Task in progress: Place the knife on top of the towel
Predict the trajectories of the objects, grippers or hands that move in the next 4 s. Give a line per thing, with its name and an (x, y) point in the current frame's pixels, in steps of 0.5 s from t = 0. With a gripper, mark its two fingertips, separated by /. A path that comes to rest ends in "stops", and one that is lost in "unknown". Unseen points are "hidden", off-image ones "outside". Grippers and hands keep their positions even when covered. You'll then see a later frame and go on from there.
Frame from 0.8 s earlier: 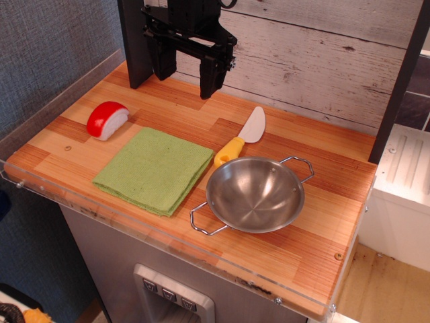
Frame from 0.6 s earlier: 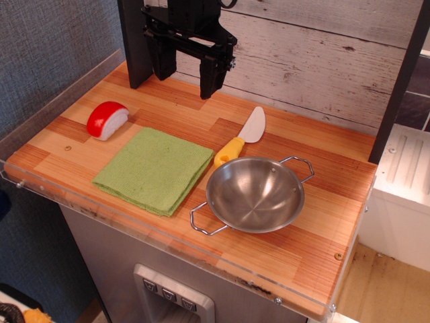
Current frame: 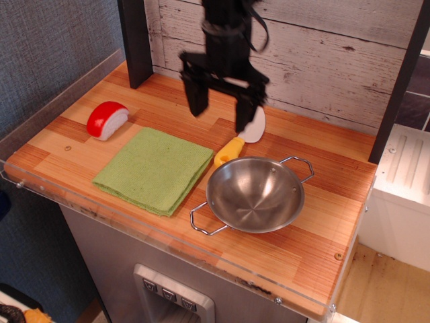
toy knife with yellow handle: (241, 137) (241, 137) (246, 138) (241, 114) (218, 99) (165, 113) (142, 131) (145, 156) (146, 172)
black robot gripper: (197, 115)/(240, 132) (220, 136)/(259, 150) (239, 139)/(262, 150) (233, 115)/(258, 126) (213, 99)/(239, 110) (159, 112)/(184, 124) (136, 130)/(161, 142) (127, 129)/(162, 145) (121, 129)/(162, 146)

